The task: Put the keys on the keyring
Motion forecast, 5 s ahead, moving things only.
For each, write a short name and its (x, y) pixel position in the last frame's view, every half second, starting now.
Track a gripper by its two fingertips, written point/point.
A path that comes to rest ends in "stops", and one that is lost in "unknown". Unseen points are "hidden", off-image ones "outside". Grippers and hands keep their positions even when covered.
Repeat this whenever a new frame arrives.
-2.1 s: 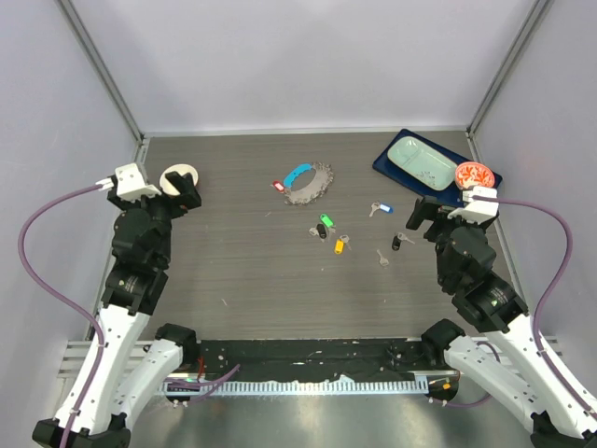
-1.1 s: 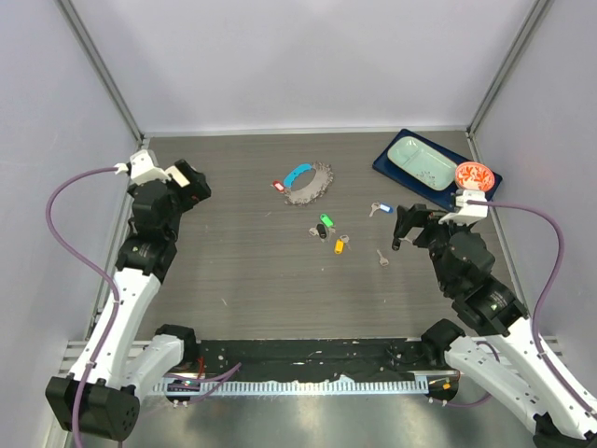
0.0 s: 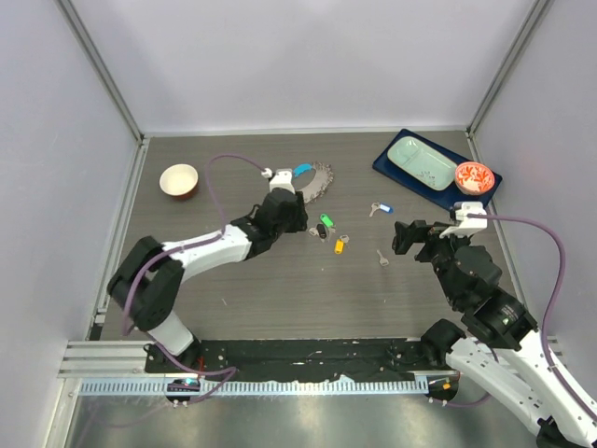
key with black tag: (322, 231) (322, 231) (322, 231) (322, 231) hidden hidden hidden (313, 247) (307, 271) (308, 278) (311, 289)
robot's left gripper: (292, 214)/(305, 214) (312, 219)/(321, 219) (316, 223)/(321, 223) (319, 224)/(322, 224) (320, 225)/(326, 227) (323, 227)/(323, 227) (322, 225)/(322, 225) (313, 239)/(313, 239) (307, 265)/(307, 265) (309, 277)/(309, 277) (310, 282)/(310, 282)
robot's right gripper: (397, 223)/(434, 222) (397, 224)/(433, 223) (397, 224)/(433, 223) (396, 224)/(433, 223) (395, 224)/(431, 223) (394, 225)/(431, 223) (376, 236)/(407, 226) (345, 258)/(364, 237) (326, 274)/(333, 256) (314, 289)/(317, 273) (311, 285)/(313, 279)

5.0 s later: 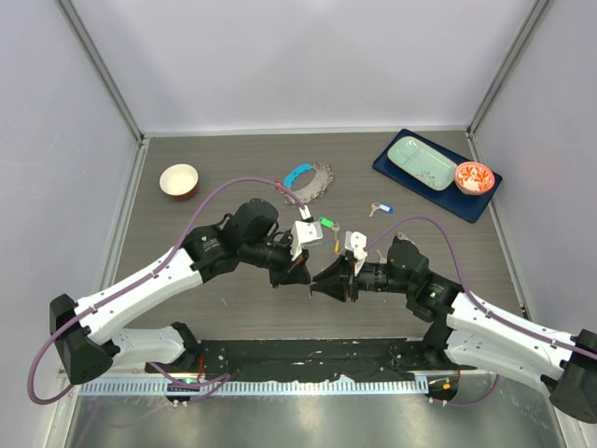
key with black tag: (311, 289) (310, 289) (314, 285) (315, 282) (316, 282) (312, 283) (311, 286) (321, 283) (325, 282) (318, 285) (318, 284)
robot's left gripper: (310, 281)/(310, 281) (311, 281)/(311, 282) (300, 264)/(305, 278) (315, 264)/(318, 274) (317, 269)/(319, 276) (319, 276)/(319, 277) (317, 278)/(317, 278) (286, 242)/(306, 266) (218, 233)/(251, 244) (191, 239)/(226, 246) (192, 240)/(227, 247)
robot's right gripper: (311, 286)/(313, 278) (311, 283)/(311, 283) (316, 278)/(316, 278) (317, 276)/(317, 276) (319, 275)/(319, 275) (320, 275)/(320, 275) (321, 279)/(321, 279) (327, 278)/(327, 278) (329, 282)/(329, 282) (312, 274)/(312, 274) (312, 278)/(314, 275)

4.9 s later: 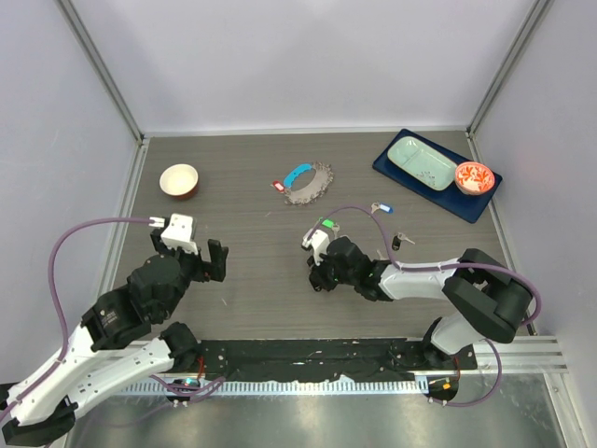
key with black tag: (318, 285) (321, 281) (321, 281) (321, 281) (321, 281) (320, 280) (315, 276) (313, 266) (315, 252) (316, 246) (316, 247)
robot's left gripper: (192, 240)/(227, 247) (192, 240)/(227, 247) (194, 241)/(229, 248) (197, 242)/(231, 249) (199, 242)/(232, 248) (202, 242)/(234, 248) (206, 242)/(237, 248) (237, 240)/(262, 249) (276, 228)/(294, 242) (305, 237)/(309, 246) (313, 244)/(315, 250)
robot's right gripper: (312, 276)/(313, 275) (312, 275)/(319, 267) (314, 266)/(323, 258) (314, 263)/(320, 259) (315, 273)/(319, 270) (313, 272)/(317, 270) (314, 269)/(314, 269) (314, 258)/(314, 258) (318, 238)/(318, 238) stops

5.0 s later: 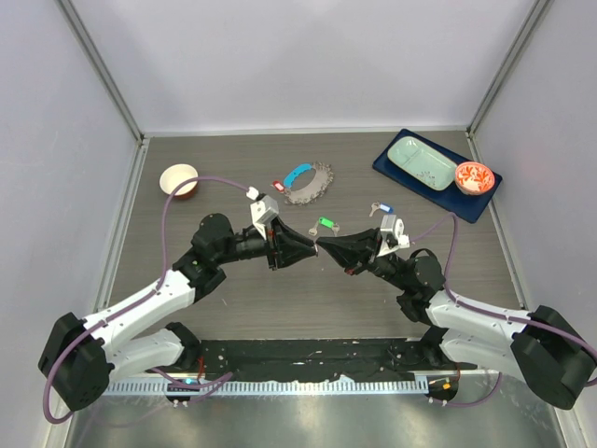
key with black tag: (316, 247) hidden (313, 246) (312, 254) (311, 262) (312, 265) (312, 272) (313, 275) (319, 279) hidden hidden
robot's left gripper: (313, 244)/(315, 250) (316, 243)/(317, 246) (313, 249)/(313, 249) (308, 258)/(308, 258) (310, 265)/(310, 265) (310, 267)/(310, 267) (310, 271)/(310, 271) (307, 264)/(309, 274) (255, 232)/(278, 248) (210, 239)/(239, 251) (207, 242)/(236, 253)
robot's right gripper: (318, 238)/(318, 238) (318, 239)/(318, 239) (317, 246)/(320, 239) (317, 255)/(320, 246) (313, 267)/(315, 259) (312, 268)/(313, 262) (311, 269)/(311, 266) (311, 269)/(311, 269) (325, 272)/(325, 272) (332, 274)/(332, 274) (318, 264)/(318, 264)

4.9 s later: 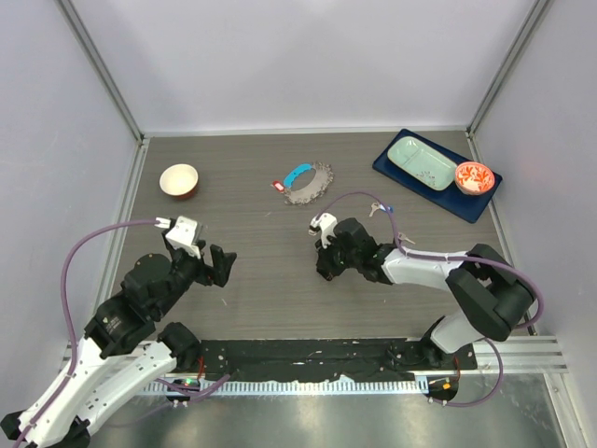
large metal keyring with blue handle: (308, 184) (308, 184) (308, 184) (308, 184) (307, 183) (293, 202) (263, 256) (255, 270) stops
robot's left gripper: (207, 242)/(236, 253) (206, 242)/(235, 253) (204, 242)/(234, 252) (201, 242)/(231, 251) (201, 241)/(230, 248) (200, 239)/(229, 246) stops
robot's right gripper: (319, 265)/(319, 265) (314, 266)/(315, 265) (304, 262)/(318, 247) (295, 209)/(313, 197) (299, 201)/(306, 197) (292, 217)/(292, 217) (275, 287)/(275, 281) (280, 275)/(283, 265) (287, 286)/(291, 279) (278, 287)/(282, 281) (276, 283)/(281, 277)

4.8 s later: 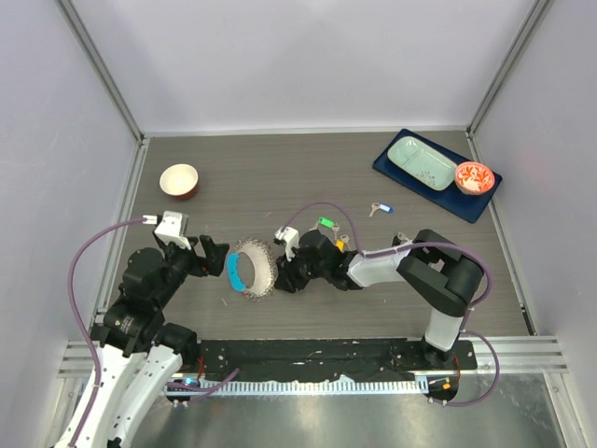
large metal keyring with blue handle: (252, 269) (251, 269) (251, 269) (251, 269) (250, 268) (250, 267) (250, 258) (247, 256) (250, 255) (257, 258) (258, 259)
robot's left gripper: (198, 238)/(227, 243) (198, 238)/(227, 243) (199, 238)/(228, 244) (199, 238)/(228, 244) (199, 238)/(228, 244) (199, 238)/(228, 244) (198, 238)/(227, 244) (213, 233)/(240, 246) (240, 228)/(256, 247) (253, 233)/(258, 244) (258, 240)/(260, 246)
robot's right gripper: (276, 286)/(281, 280) (274, 272)/(276, 270) (272, 259)/(276, 255) (276, 278)/(279, 273) (273, 280)/(275, 274) (274, 277)/(274, 277) (270, 255)/(270, 255) (261, 235)/(261, 235) (261, 235)/(261, 235) (266, 243)/(266, 243) (266, 244)/(266, 244)

